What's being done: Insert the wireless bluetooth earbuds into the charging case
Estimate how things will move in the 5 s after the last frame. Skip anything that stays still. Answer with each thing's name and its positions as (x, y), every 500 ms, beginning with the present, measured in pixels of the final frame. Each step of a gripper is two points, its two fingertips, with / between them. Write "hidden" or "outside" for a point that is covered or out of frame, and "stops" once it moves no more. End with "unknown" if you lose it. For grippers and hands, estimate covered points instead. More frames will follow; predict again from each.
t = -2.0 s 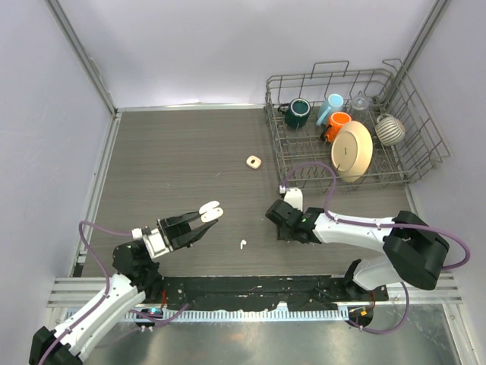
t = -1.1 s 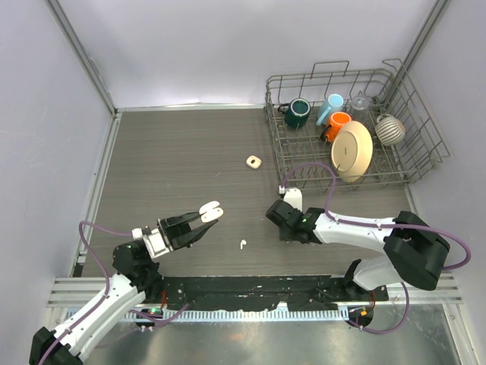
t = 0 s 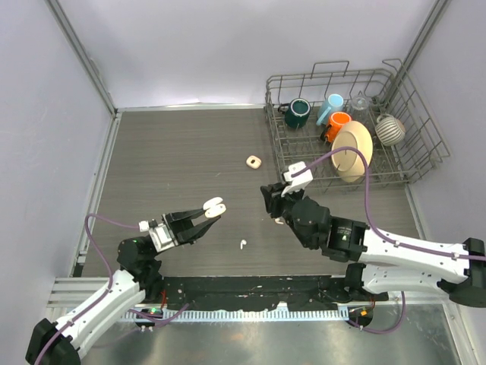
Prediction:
robot's right gripper: (263, 187)/(268, 185) (235, 188)/(241, 184) (220, 196)/(224, 192) (214, 201)/(218, 196) (212, 201)/(216, 196) (213, 195)/(218, 190) (212, 194)/(217, 189) (213, 195)/(217, 190) (214, 200)/(219, 195) (208, 206)/(220, 190) (225, 171)/(248, 156)

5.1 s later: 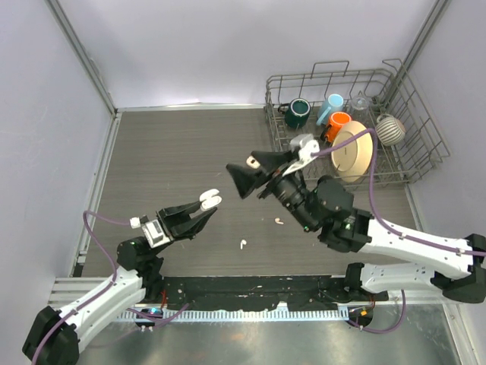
white charging case: (210, 200) (205, 204) (204, 204) (205, 203) (205, 203) (206, 202) (207, 202) (209, 204) (203, 204) (194, 203) (189, 201)
white earbud: (216, 201) (210, 205) (210, 205) (210, 204) (210, 203) (211, 202) (212, 202) (214, 204) (209, 205) (200, 203) (195, 201)
robot's left gripper: (211, 199)/(215, 207) (206, 203)/(210, 211) (205, 203)/(210, 211) (206, 203)/(211, 211) (207, 202)/(211, 211) (209, 202)/(213, 209) (210, 201)/(214, 209) (210, 203)/(214, 211) (204, 203)/(209, 211) (195, 202)/(200, 209) (190, 199)/(197, 206)
robot's right gripper: (228, 165)/(251, 152) (222, 200)/(237, 196) (213, 206)/(222, 204) (207, 207)/(212, 207) (207, 207)/(210, 206) (208, 206)/(212, 204) (209, 206)/(215, 203) (224, 198)/(233, 192) (250, 208)/(264, 209) (248, 230)/(263, 233) (241, 232)/(254, 238)

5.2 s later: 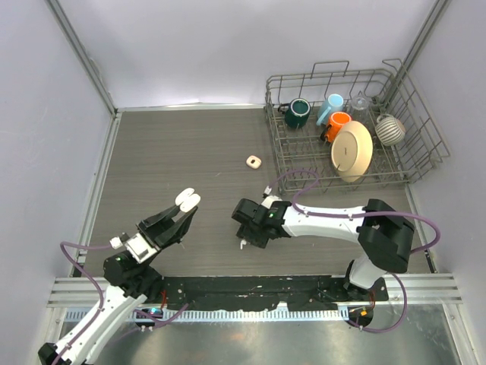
white earbud: (243, 244) (243, 244) (243, 244) (243, 244) (243, 244) (242, 244) (244, 242) (249, 240) (258, 221) (253, 199) (236, 191)
robot's right gripper: (241, 237)/(252, 242) (239, 240)/(248, 244) (240, 239)/(248, 243) (241, 239)/(249, 243) (242, 238)/(249, 242) (241, 239)/(247, 242) (241, 239)/(246, 241) (249, 235)/(253, 237) (258, 214)/(262, 215) (260, 188)/(263, 188) (236, 188)/(239, 186)

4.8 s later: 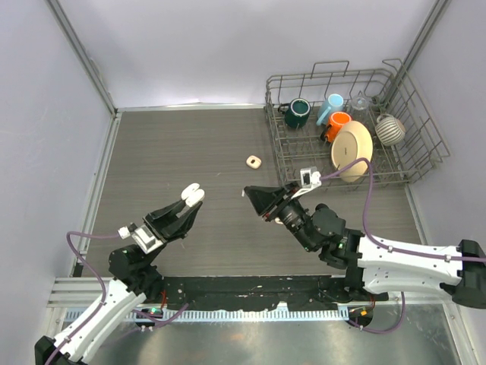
white charging case: (193, 195) (197, 198) (198, 199) (199, 201) (200, 202) (200, 202) (200, 202) (197, 200) stops
white earbud: (244, 192) (223, 190) (215, 194) (207, 198) (199, 201) stops
robot's left gripper: (194, 194)/(200, 201) (197, 196)/(203, 203) (206, 200)/(211, 207) (205, 201)/(209, 208) (204, 201)/(209, 209) (203, 201)/(208, 209) (204, 201)/(209, 208) (198, 199)/(203, 206) stops
robot's right gripper: (246, 187)/(250, 186) (226, 186)/(230, 184) (207, 198)/(210, 195) (203, 200)/(207, 197) (197, 202)/(201, 199) (198, 201)/(202, 197) (198, 201)/(201, 197) (195, 202)/(199, 199) (194, 202)/(198, 198) (191, 204)/(200, 196) (191, 203)/(201, 195)

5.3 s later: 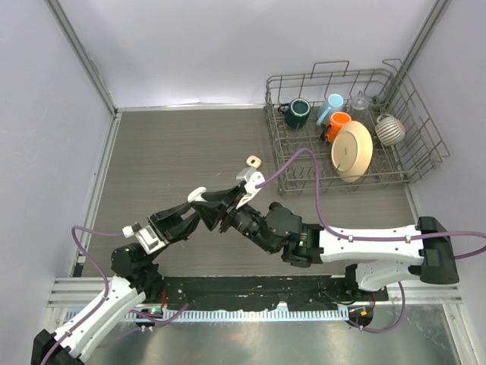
white charging case: (198, 198) (200, 200) (209, 209) (210, 207) (208, 203) (204, 200) (197, 203) (194, 213) (196, 216) stops
white earbud: (198, 200) (199, 204) (207, 214) hidden hidden hidden hidden hidden hidden hidden hidden
white earbud: hidden (207, 201) (215, 210) hidden hidden hidden hidden hidden hidden hidden hidden
robot's left gripper: (201, 198)/(206, 205) (201, 198)/(206, 205) (211, 209)/(215, 217) (213, 210)/(216, 219) (213, 206)/(217, 213) (201, 193)/(206, 197) (196, 203)/(201, 202) (191, 218)/(196, 216) (190, 219)/(200, 213) (170, 211)/(188, 199) (188, 204)/(209, 205)
robot's right gripper: (192, 202)/(202, 193) (208, 184)/(225, 176) (208, 178)/(225, 172) (204, 195)/(219, 188) (214, 199)/(228, 194) (258, 167)/(275, 169) (248, 159)/(264, 160) (252, 159)/(268, 161) (251, 162)/(267, 163) (243, 171)/(260, 168) (245, 165)/(257, 157)

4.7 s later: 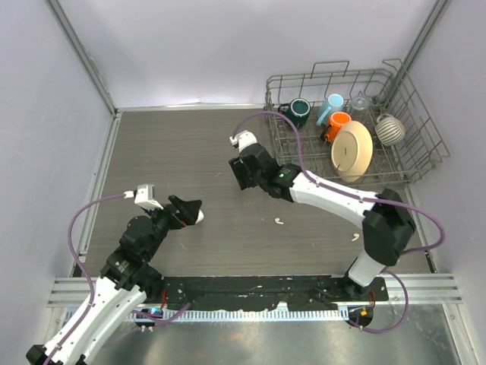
beige charging case: hidden hidden (254, 162) hidden hidden (241, 169) (236, 183) (235, 188) stops
robot's left gripper: (179, 203)/(199, 200) (189, 203)/(210, 203) (183, 199)/(201, 193) (179, 196)/(198, 194) (185, 196)/(204, 198) (189, 197)/(206, 200) (185, 196)/(203, 199) (184, 197)/(202, 200) stops
robot's right gripper: (241, 176)/(256, 168) (246, 161)/(257, 151) (249, 169)/(258, 159) (250, 169)/(258, 160) (245, 169)/(253, 159) (242, 172)/(249, 164) (237, 191)/(244, 182) (237, 196)/(245, 186) (237, 197)/(242, 184) (238, 197)/(240, 184) (236, 189)/(235, 177)

